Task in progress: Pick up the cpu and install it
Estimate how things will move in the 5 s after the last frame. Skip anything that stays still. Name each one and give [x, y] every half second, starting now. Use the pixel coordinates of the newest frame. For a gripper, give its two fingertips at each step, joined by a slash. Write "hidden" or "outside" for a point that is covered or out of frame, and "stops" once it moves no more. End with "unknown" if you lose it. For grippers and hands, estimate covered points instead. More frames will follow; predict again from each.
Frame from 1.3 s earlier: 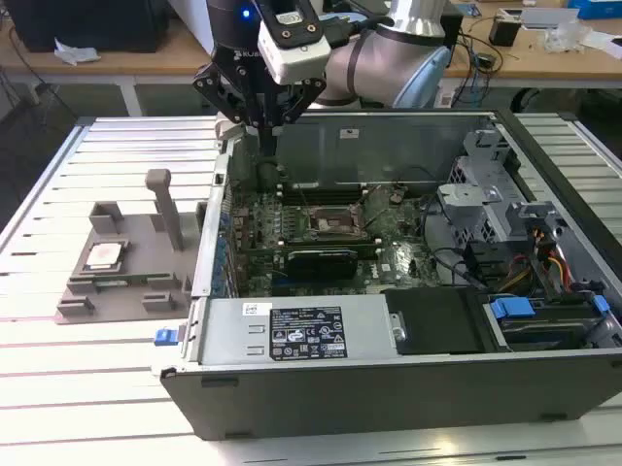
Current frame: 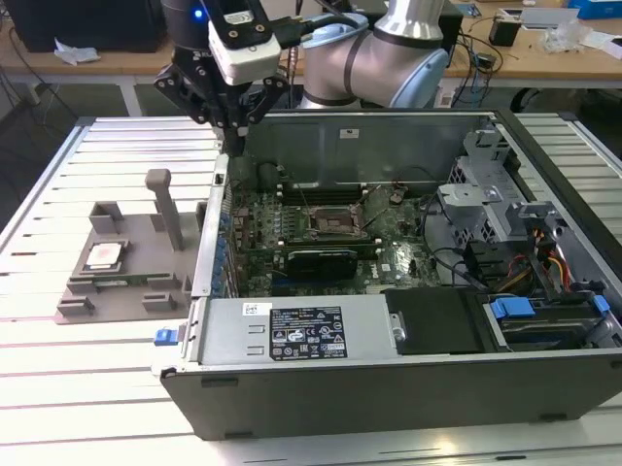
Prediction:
gripper: [238, 152]/[237, 152] [229, 152]/[228, 152] [213, 152]/[212, 152] [202, 152]/[202, 152] [196, 153]/[195, 153] [188, 153]/[188, 153] [181, 153]/[180, 153] [174, 153]/[173, 153] [166, 153]/[166, 153] [159, 153]/[159, 153] [154, 153]/[154, 153]

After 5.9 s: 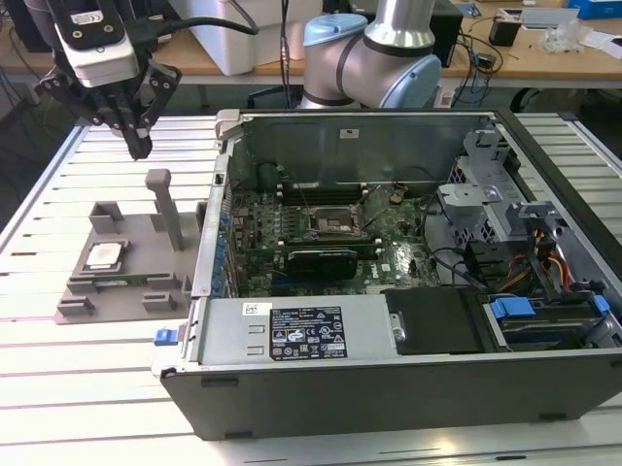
gripper: [145, 153]/[145, 153] [137, 153]/[137, 153] [130, 154]/[129, 154] [122, 154]/[122, 154] [116, 154]/[115, 154] [109, 154]/[108, 154] [103, 154]/[102, 154] [97, 154]/[96, 154] [90, 154]/[90, 154] [81, 154]/[81, 154] [74, 155]/[74, 155]

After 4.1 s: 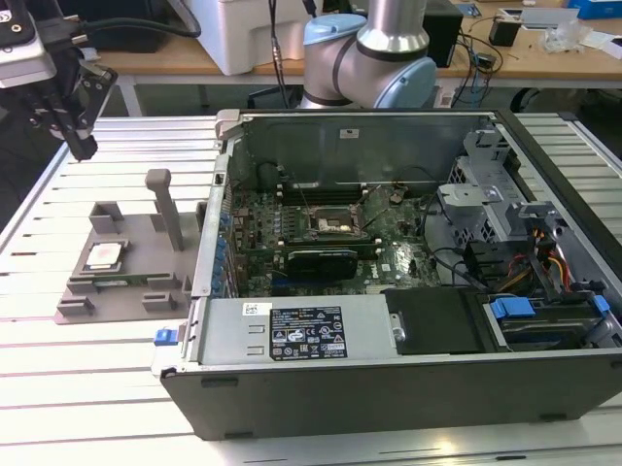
gripper: [88, 154]/[88, 154] [79, 155]/[79, 154] [74, 155]/[73, 155] [69, 155]/[68, 155] [64, 155]/[64, 155] [58, 155]/[58, 155] [48, 155]/[48, 155] [39, 155]/[38, 155] [31, 156]/[30, 156] [26, 156]/[25, 156] [23, 156]/[23, 156]

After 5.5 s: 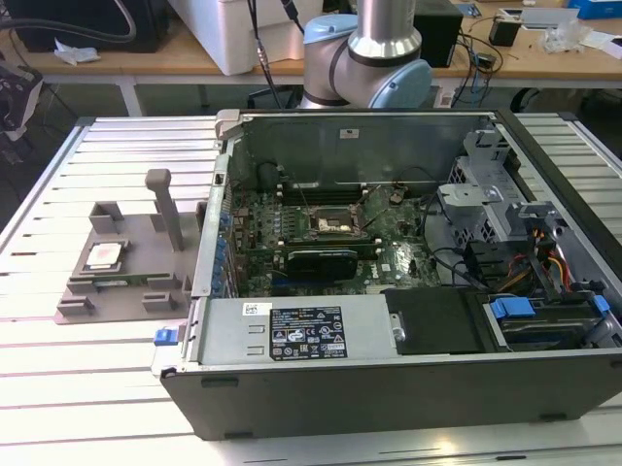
gripper: [23, 156]/[23, 156] [23, 156]/[22, 156] [29, 156]/[16, 156] [44, 154]/outside [46, 160]/outside [56, 167]/[10, 168] [68, 179]/[23, 180] [76, 188]/[32, 189] [80, 196]/[37, 197] [84, 203]/[42, 205] [88, 209]/[46, 211]

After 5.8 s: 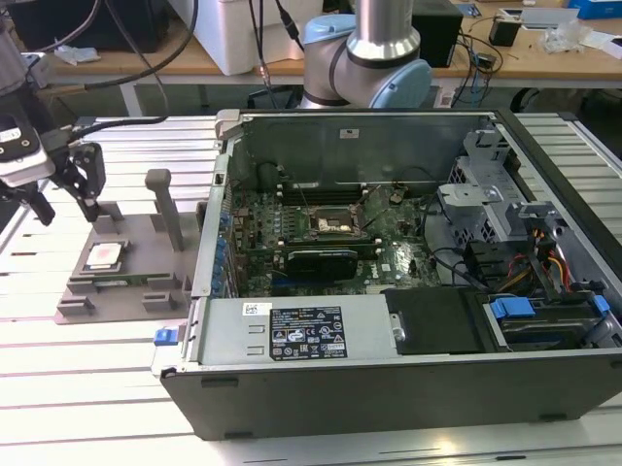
gripper: [94, 218]/[53, 220] [97, 222]/[57, 225] [101, 226]/[62, 228] [105, 230]/[66, 232] [106, 233]/[68, 235] [108, 238]/[71, 241] [111, 243]/[74, 246] [115, 250]/[78, 252] [119, 252]/[84, 255] stops

